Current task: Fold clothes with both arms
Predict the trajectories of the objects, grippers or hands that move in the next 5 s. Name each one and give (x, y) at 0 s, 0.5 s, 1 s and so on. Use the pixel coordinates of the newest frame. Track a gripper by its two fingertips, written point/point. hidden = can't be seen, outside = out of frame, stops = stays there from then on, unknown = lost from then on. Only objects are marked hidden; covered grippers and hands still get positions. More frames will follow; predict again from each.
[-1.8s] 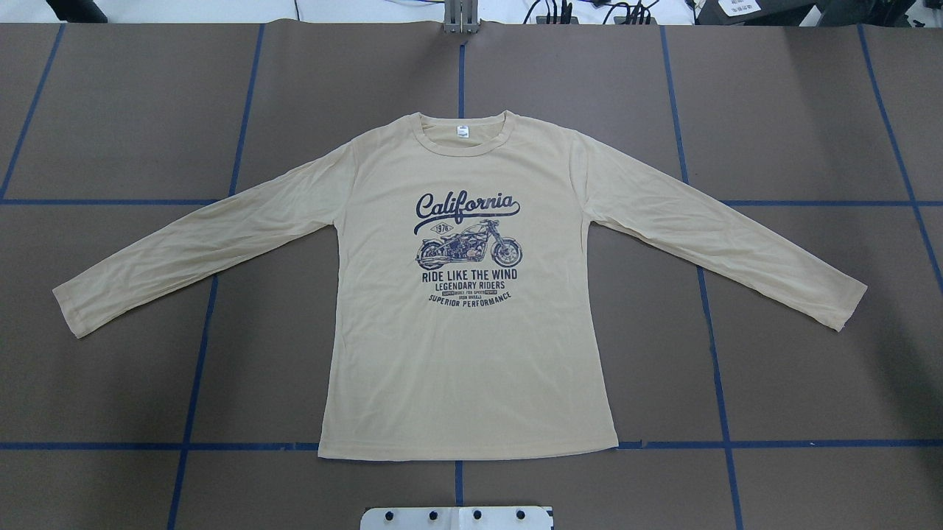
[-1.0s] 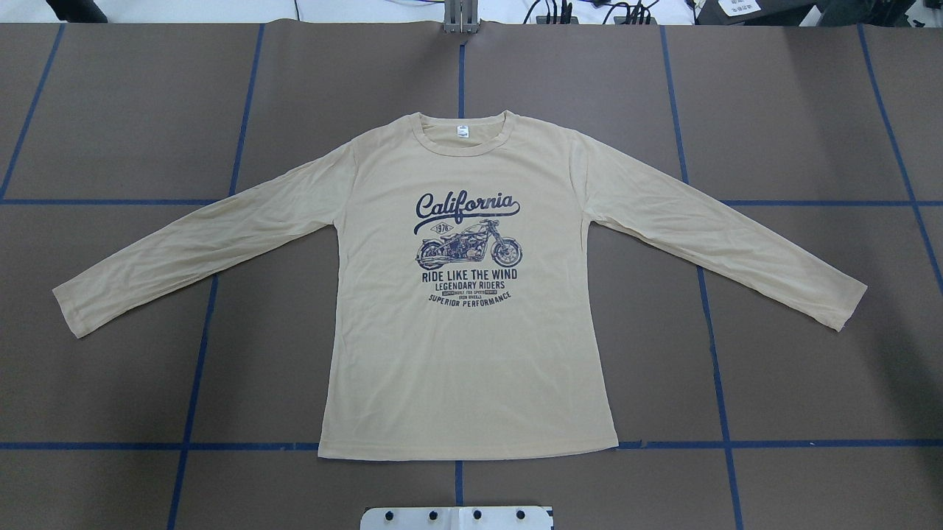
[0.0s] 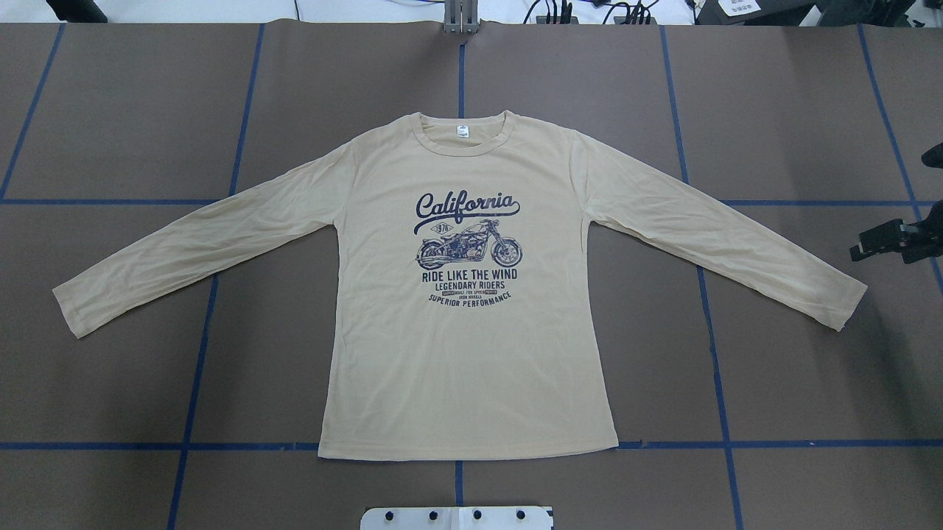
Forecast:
beige long-sleeve printed shirt: (461, 278) (461, 278) (461, 278) (461, 278) (461, 278) (461, 278) (461, 278) (461, 278) (457, 278) (446, 276) (434, 275)
robot's right gripper: (855, 257)/(904, 259) (839, 274)/(884, 280) (849, 286)/(891, 291) (846, 284)/(885, 289) (842, 280)/(881, 285) (846, 284)/(881, 288) (853, 286)/(873, 289) (856, 284)/(856, 284) (819, 253)/(819, 253) (709, 169)/(710, 169) (564, 121)/(564, 121)

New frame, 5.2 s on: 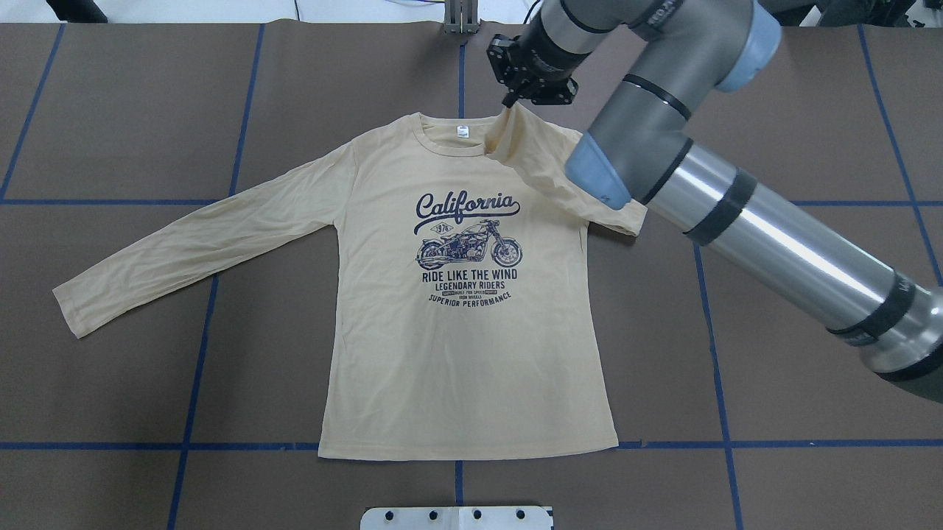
robot's left gripper: outside outside outside outside outside outside outside (4, 259)/(42, 270) (30, 269)/(61, 277) (46, 278)/(70, 285) (50, 282)/(71, 288)
robot's right gripper: (515, 105)/(516, 105) (401, 105)/(401, 105) (358, 143)/(359, 143) (340, 155)/(341, 155) (307, 143)/(332, 151) (297, 128)/(352, 150) (407, 156)/(463, 182) (505, 178)/(559, 203) (530, 185)/(583, 210) (537, 185)/(590, 210) (539, 186)/(592, 211)

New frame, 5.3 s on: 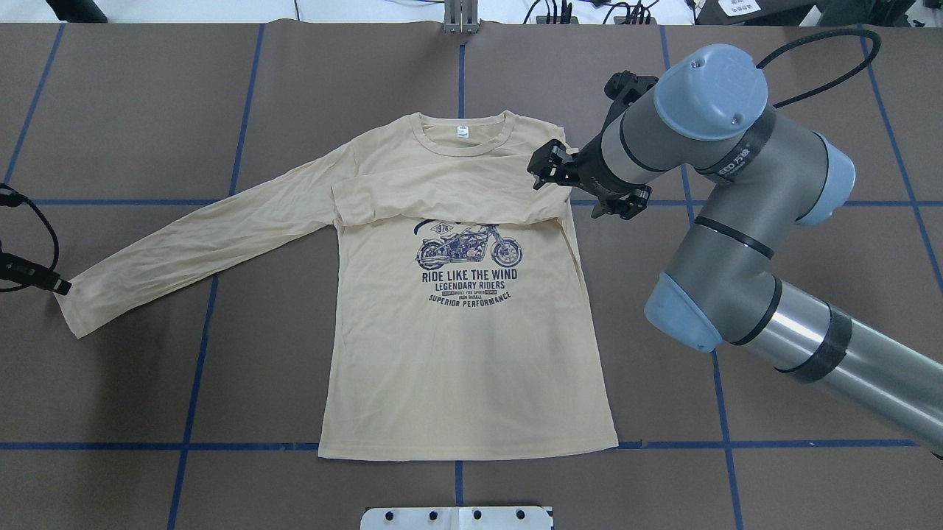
beige long-sleeve printed shirt: (421, 281) (421, 281) (421, 281) (421, 281) (422, 281) (427, 281) (441, 283) (453, 284) (458, 286) stops
robot's left gripper: (50, 284)/(69, 290) (50, 285)/(68, 290) (52, 286)/(68, 291) (54, 288)/(69, 293) (64, 289)/(64, 289) (100, 264)/(100, 264) (228, 182)/(228, 182) (388, 144)/(388, 143) (501, 132)/(502, 132) (536, 131)/(537, 131) (561, 161)/(562, 161)
robot's right gripper: (539, 186)/(592, 211) (538, 186)/(591, 211) (537, 185)/(590, 211) (537, 184)/(590, 210) (539, 183)/(591, 209) (601, 173)/(655, 199) (677, 176)/(732, 195) (709, 178)/(765, 194) (714, 178)/(770, 193) (716, 179)/(772, 194) (722, 179)/(779, 194)

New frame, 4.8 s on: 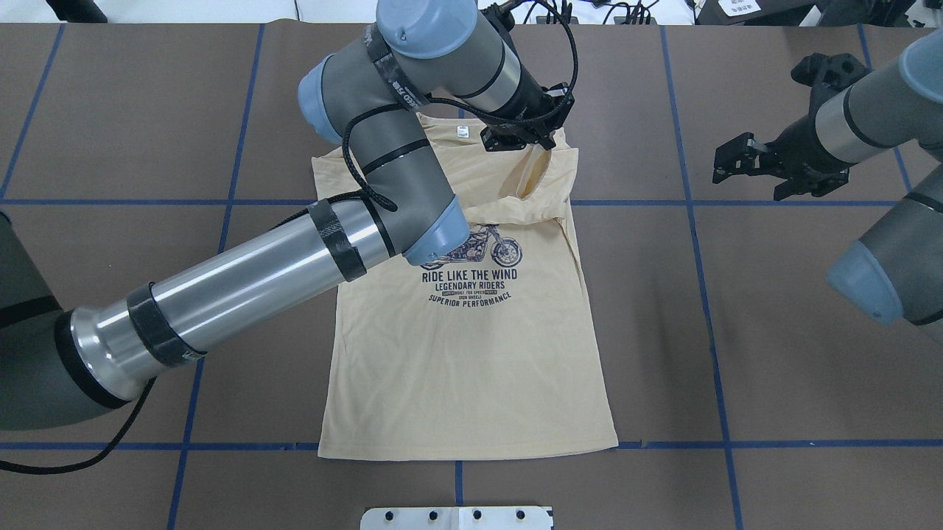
robot's left gripper: (550, 144)/(550, 144) (572, 176)/(573, 175) (564, 186)/(595, 170) (525, 203)/(570, 180) (410, 226)/(456, 211) (388, 225)/(433, 210) stops
robot's right gripper: (717, 179)/(773, 194) (727, 182)/(784, 195) (727, 184)/(784, 197) (662, 204)/(716, 226) (581, 305)/(629, 339) (576, 378)/(620, 413) (586, 400)/(628, 434) (588, 410)/(629, 442) (590, 418)/(627, 449) (596, 426)/(621, 446) (602, 431)/(616, 442)

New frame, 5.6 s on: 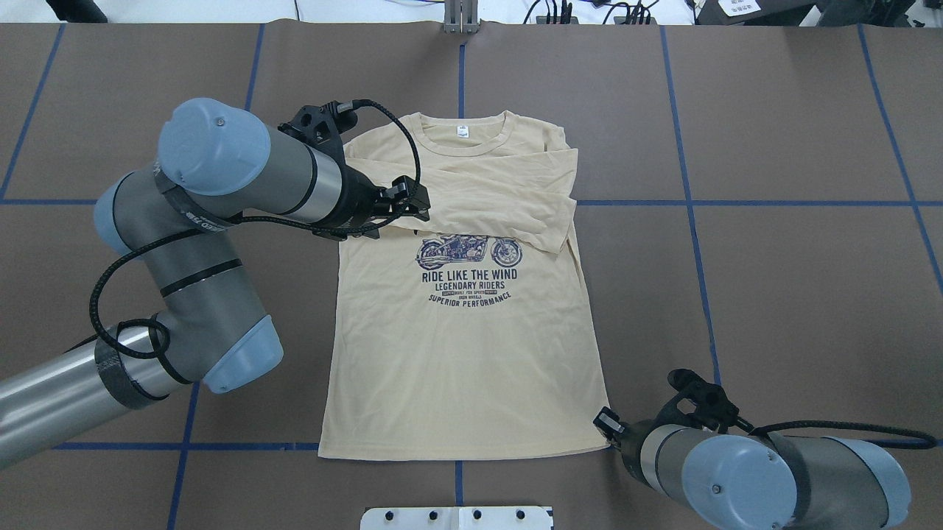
robot's left gripper: (378, 235)/(423, 219) (340, 325)/(386, 311) (300, 407)/(342, 392) (307, 440)/(339, 428) (309, 452)/(340, 441) (313, 452)/(341, 442) (319, 450)/(334, 445) (321, 449)/(325, 447) (310, 454)/(334, 445) (313, 457)/(332, 450) (323, 460)/(324, 460)

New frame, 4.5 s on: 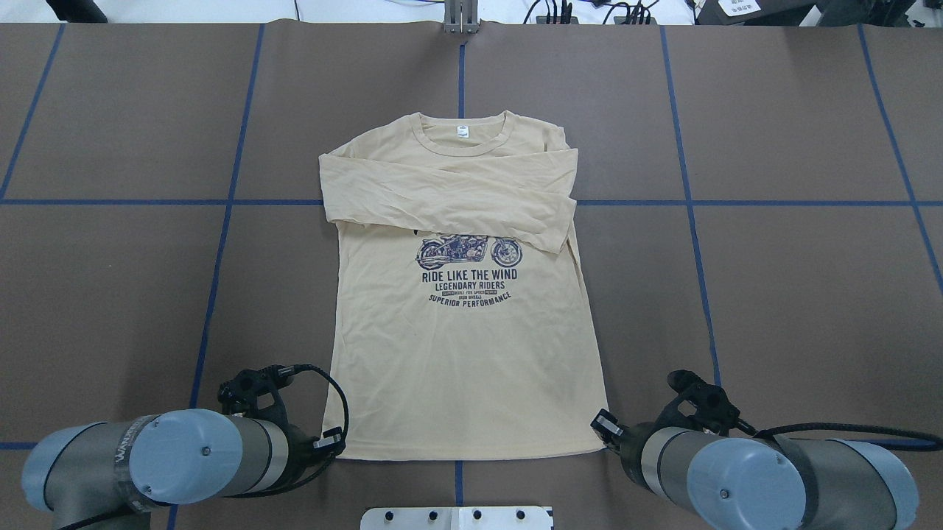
beige long-sleeve printed shirt: (463, 289) (463, 289) (460, 303) (460, 304) (460, 300) (459, 294) (455, 259) (452, 230) (452, 227) (452, 223) (450, 220)
robot's left gripper: (313, 457)/(332, 450) (323, 460)/(323, 460) (313, 473)/(313, 473) (306, 494)/(306, 493) (313, 467)/(313, 466) (332, 328)/(332, 328) (302, 236)/(302, 236) (304, 184)/(304, 184) (305, 159)/(306, 159) (317, 154)/(317, 154) (314, 154)/(315, 153)
robot's right gripper: (611, 440)/(611, 440) (611, 440)/(611, 440) (618, 446)/(618, 446) (634, 468)/(634, 468) (634, 447)/(634, 447) (612, 305)/(612, 305) (601, 202)/(602, 202) (589, 153)/(590, 154) (577, 145)/(577, 145) (564, 146)/(565, 146) (561, 149)/(561, 149)

